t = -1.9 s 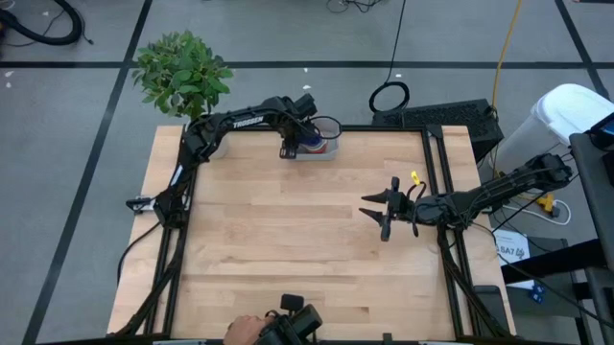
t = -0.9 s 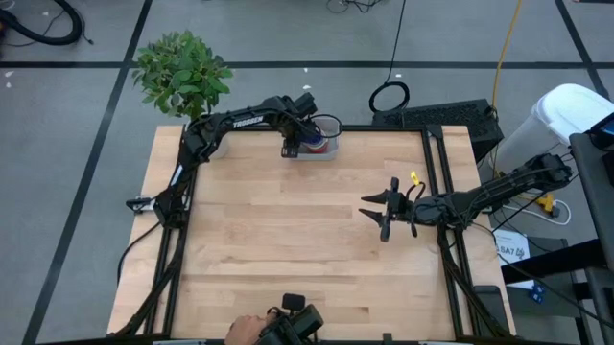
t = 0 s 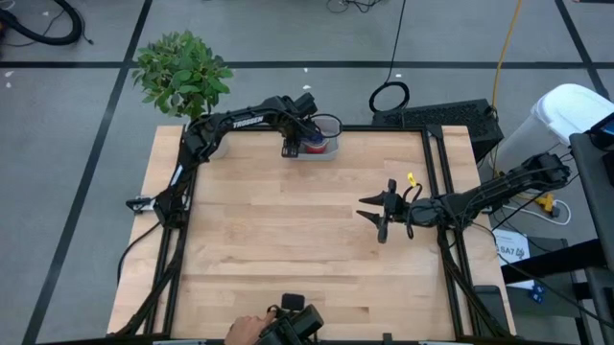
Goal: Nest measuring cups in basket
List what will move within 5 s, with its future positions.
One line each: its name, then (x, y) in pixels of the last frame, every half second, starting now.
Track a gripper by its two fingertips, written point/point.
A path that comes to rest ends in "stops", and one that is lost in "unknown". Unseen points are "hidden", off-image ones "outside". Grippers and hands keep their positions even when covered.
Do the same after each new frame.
robot's left gripper: (296, 136)/(296, 143) (296, 133)/(295, 145) (297, 134)/(296, 146) (296, 133)/(295, 145) (302, 126)/(301, 139) (310, 125)/(309, 139) (294, 155)/(292, 171) (276, 190)/(276, 205) (252, 188)/(254, 204) (250, 189)/(251, 204) (251, 185)/(252, 199)
robot's right gripper: (357, 210)/(359, 200) (357, 210)/(359, 200) (357, 211)/(359, 202) (357, 211)/(359, 202) (357, 211)/(359, 202) (357, 211)/(359, 202) (363, 206)/(366, 196) (366, 204)/(368, 195) (388, 200)/(389, 191) (400, 191)/(402, 181) (397, 190)/(399, 181)

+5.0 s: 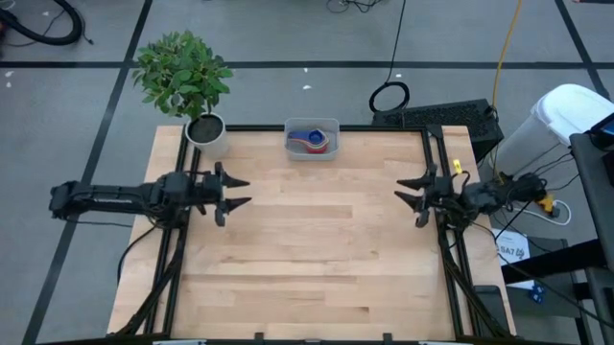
robot's left gripper: (251, 185)/(252, 199) (250, 177)/(250, 190) (252, 180)/(253, 190) (253, 191)/(253, 191) (253, 198)/(253, 198) (253, 196)/(253, 196) (245, 190)/(245, 190) stops
robot's right gripper: (397, 190)/(399, 181) (388, 190)/(391, 182) (384, 193)/(386, 185) (383, 195)/(384, 187) (382, 197)/(382, 195) stops

